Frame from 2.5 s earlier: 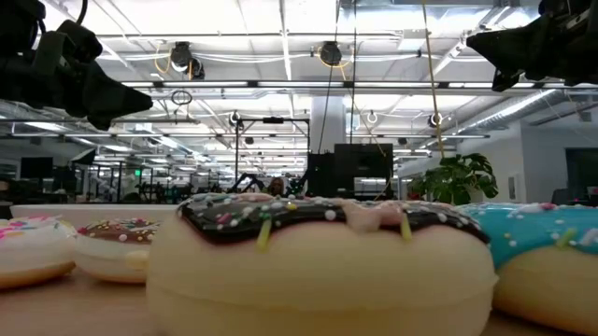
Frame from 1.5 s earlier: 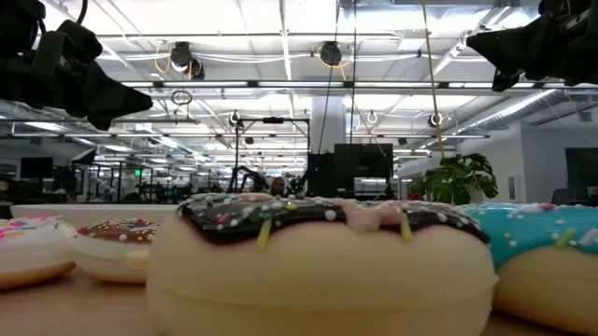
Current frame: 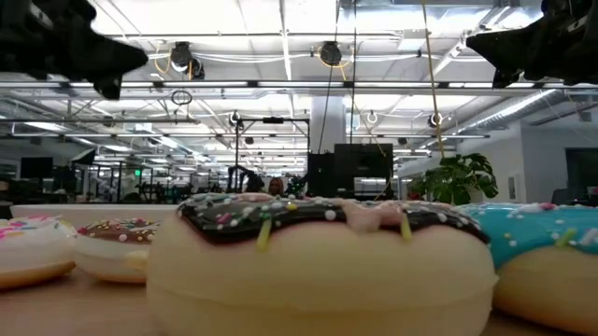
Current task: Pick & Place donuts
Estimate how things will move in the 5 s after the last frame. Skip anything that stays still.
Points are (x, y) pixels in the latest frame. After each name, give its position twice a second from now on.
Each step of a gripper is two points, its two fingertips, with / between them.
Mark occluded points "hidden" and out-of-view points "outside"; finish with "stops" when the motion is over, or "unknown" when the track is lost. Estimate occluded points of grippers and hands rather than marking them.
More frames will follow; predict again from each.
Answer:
robot's left gripper: (150, 55)/(147, 51) outside outside outside outside outside outside outside outside outside outside
robot's right gripper: (469, 44)/(469, 44) (468, 57)/(468, 57) (468, 60)/(468, 60) (467, 63)/(467, 63) (468, 60)/(468, 60) (468, 52)/(468, 52) (468, 53)/(468, 53) (468, 58)/(468, 58) stops

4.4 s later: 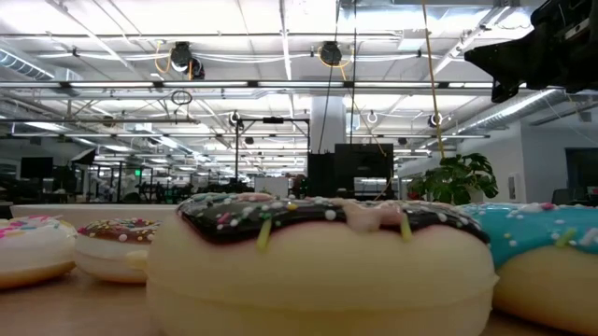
light blue frosted donut: hidden hidden hidden (88, 74) (169, 182) (176, 216) stops
robot's left gripper: outside outside outside (112, 93)/(111, 93) (179, 204)/(179, 204) (183, 208)/(173, 211) (179, 135)/(161, 125) (96, 46)/(94, 45) outside outside outside

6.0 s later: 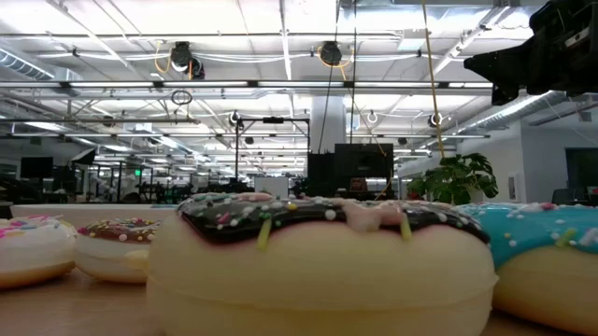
pink frosted donut: hidden hidden hidden hidden hidden hidden (2, 59) (37, 96) (82, 152) (102, 200) (104, 215)
robot's left gripper: outside outside outside outside outside outside outside (17, 65)/(15, 64) (79, 165)/(78, 166) (99, 223)/(95, 224) (113, 198)/(83, 204)

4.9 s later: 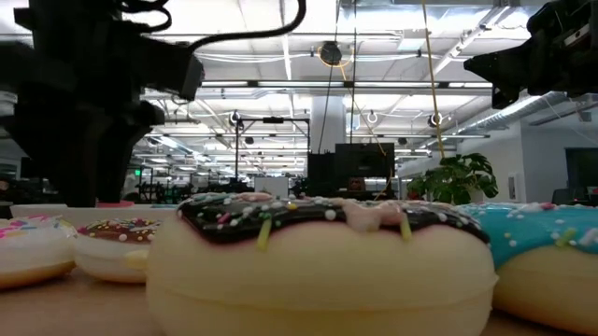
robot's left gripper: (109, 210)/(82, 217) (90, 113)/(63, 96) outside outside (25, 54)/(23, 53) (68, 80)/(65, 78) (70, 123)/(69, 122) (87, 136)/(82, 135) (106, 129)/(99, 128) (136, 123)/(77, 110) (142, 121)/(80, 108)

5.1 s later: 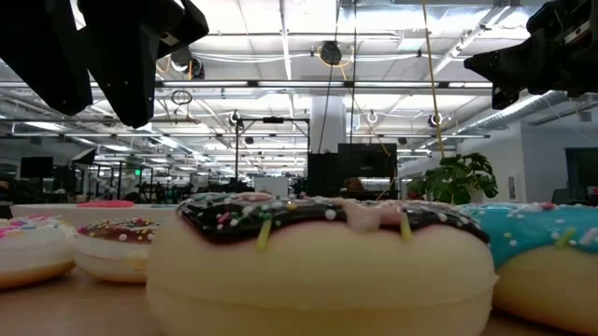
white frosted donut with sprinkles: (19, 252) (19, 252) (19, 252) (18, 253) (16, 255) (9, 170) (3, 82) (7, 70) (12, 58) (87, 111) (162, 165)
robot's left gripper: (142, 121)/(80, 108) (115, 122)/(37, 102) (96, 188)/(0, 190) (74, 227)/outside (57, 265)/outside outside outside (8, 22)/(5, 21) (28, 74)/(26, 73) (120, 105)/(119, 105) (186, 172)/(184, 172)

